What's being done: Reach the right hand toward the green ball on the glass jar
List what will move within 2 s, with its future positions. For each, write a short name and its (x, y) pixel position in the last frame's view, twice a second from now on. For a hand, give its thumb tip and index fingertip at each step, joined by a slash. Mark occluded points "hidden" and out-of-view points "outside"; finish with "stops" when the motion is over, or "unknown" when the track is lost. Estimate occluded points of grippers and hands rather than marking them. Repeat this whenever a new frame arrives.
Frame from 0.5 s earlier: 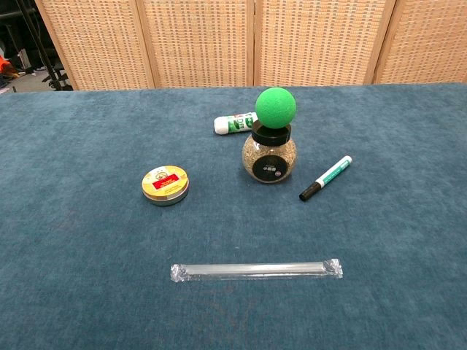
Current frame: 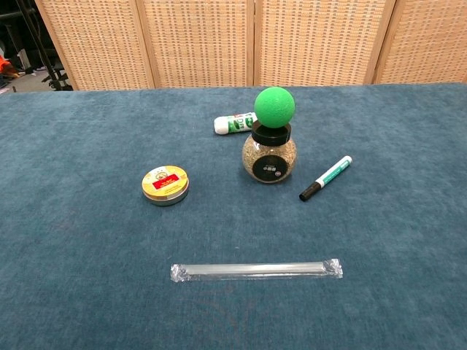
robot hand: outside outside (466, 113)/(435, 89) (416, 112)/(349, 94) (369, 97)/(308, 85)

